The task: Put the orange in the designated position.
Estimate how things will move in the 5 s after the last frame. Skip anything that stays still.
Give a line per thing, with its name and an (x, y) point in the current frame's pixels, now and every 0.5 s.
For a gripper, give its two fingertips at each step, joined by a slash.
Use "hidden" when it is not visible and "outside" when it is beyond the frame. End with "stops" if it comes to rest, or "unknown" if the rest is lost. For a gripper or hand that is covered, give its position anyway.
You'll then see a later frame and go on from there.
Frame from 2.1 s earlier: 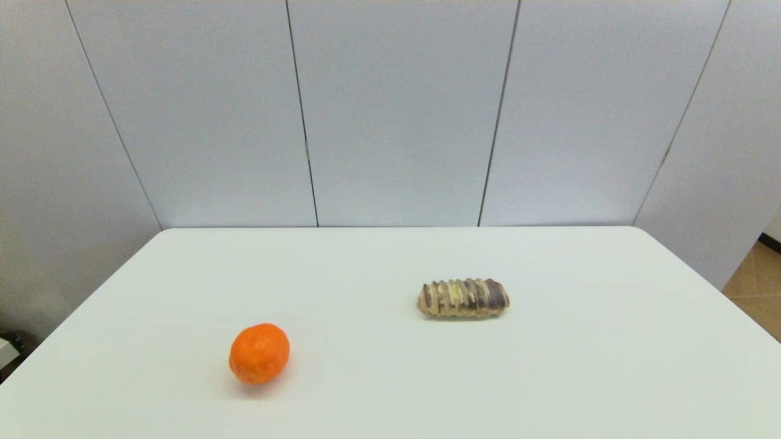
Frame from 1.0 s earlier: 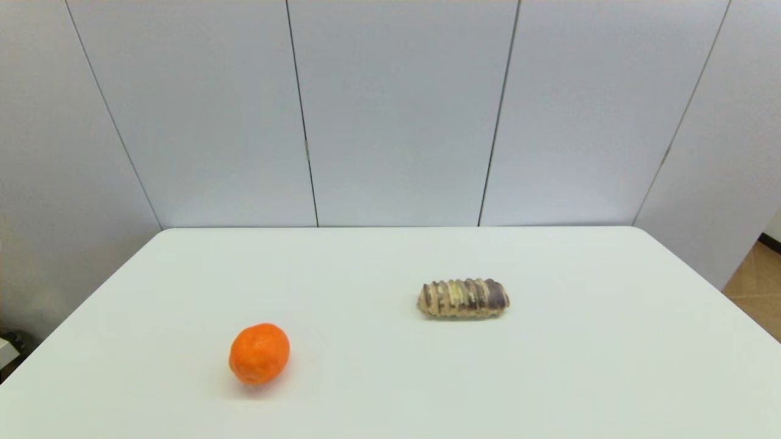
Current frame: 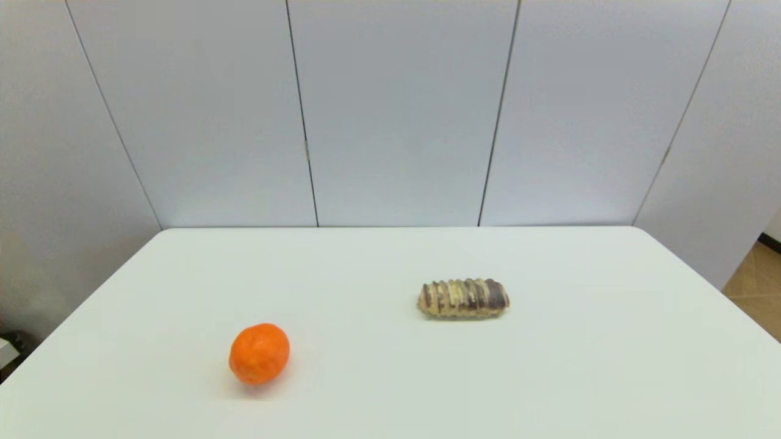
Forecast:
robot's left gripper: outside outside outside outside/(73, 350) (114, 262)/(185, 291) (190, 305)/(244, 341) (208, 326)/(258, 363) (223, 331)/(271, 370) (227, 336)/(275, 377) (232, 344)/(278, 383) (227, 334)/(275, 370)

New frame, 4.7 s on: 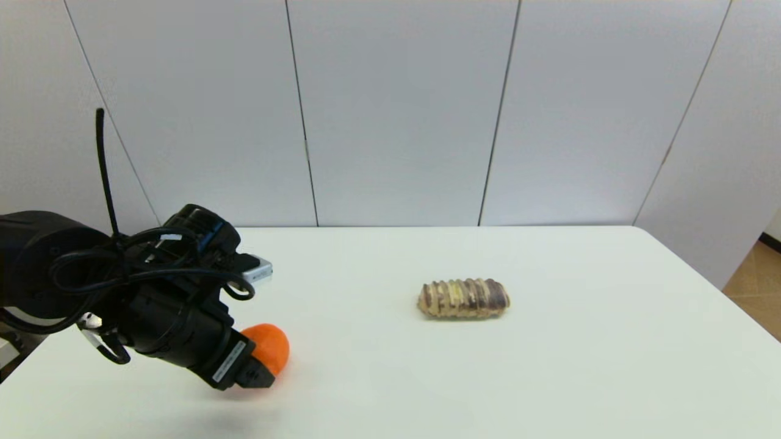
orange: (259, 354) (259, 354) (259, 354) (259, 354) (259, 351) (273, 332) (306, 298) (351, 282) (397, 266) (417, 257) (424, 252)
robot's left gripper: (227, 343)/(274, 381) (234, 328)/(281, 363) (243, 330)/(289, 364) (246, 336)/(291, 370) (250, 339)/(292, 371) (258, 340)/(289, 365) (310, 280)/(341, 302) (388, 239)/(418, 257) (411, 250)/(439, 269) (414, 252)/(441, 270) (420, 242)/(448, 260)

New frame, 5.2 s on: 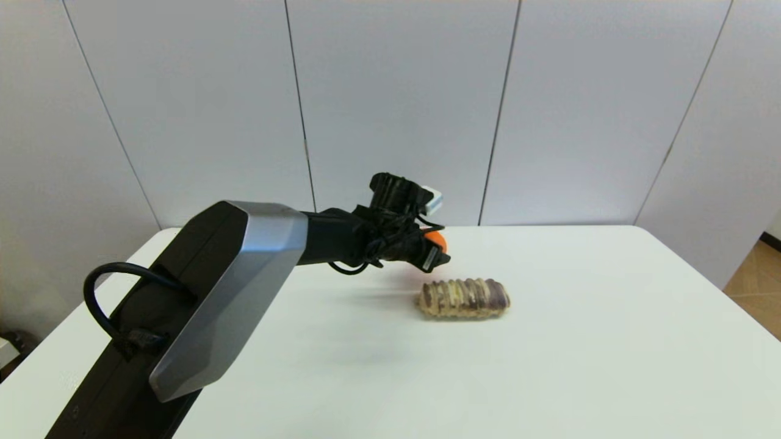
orange: (427, 249) (434, 247) (438, 250) (441, 254) (444, 256) (445, 256) (448, 256) (451, 255) (454, 254) stops
robot's left gripper: (424, 240)/(451, 257) (431, 236)/(458, 253) (436, 243)/(463, 261) (439, 246)/(466, 264) (440, 247)/(467, 265) (440, 247)/(467, 265) (443, 248)/(470, 265) (442, 248)/(470, 266) (440, 248)/(471, 269) (439, 245)/(474, 268) (438, 239)/(476, 263)

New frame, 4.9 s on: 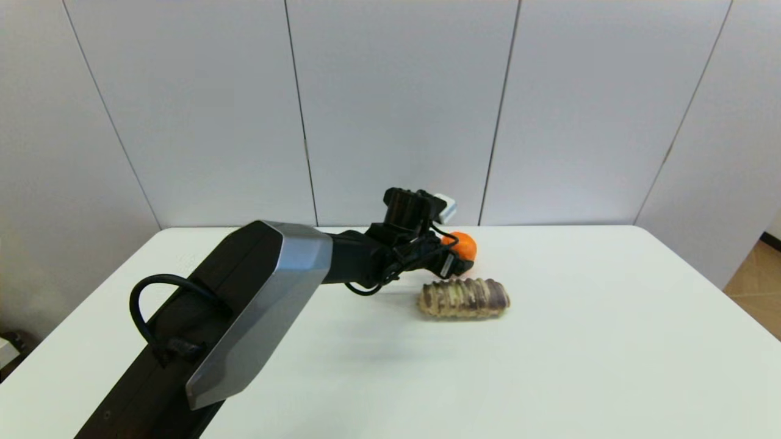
robot's left gripper: (438, 239)/(476, 263) (433, 233)/(473, 258) (417, 218)/(460, 243) (372, 194)/(420, 219) (349, 184)/(399, 208) (327, 185)/(380, 209) (291, 194)/(347, 219) (265, 195)/(323, 220) (231, 198)/(291, 222) (206, 197)/(268, 220) (171, 203)/(236, 225)

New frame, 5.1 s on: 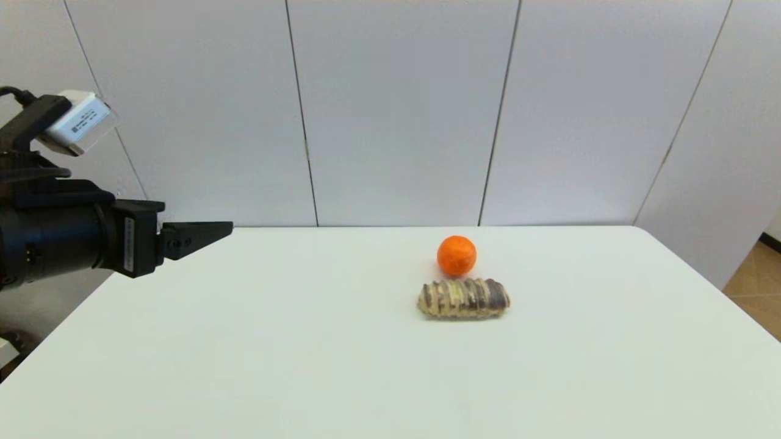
robot's left gripper: (168, 205)/(233, 226) (143, 197)/(212, 219) (97, 172)/(174, 197) (26, 160)/(113, 187) outside/(76, 242) outside/(22, 294) outside outside outside/(1, 414) outside outside

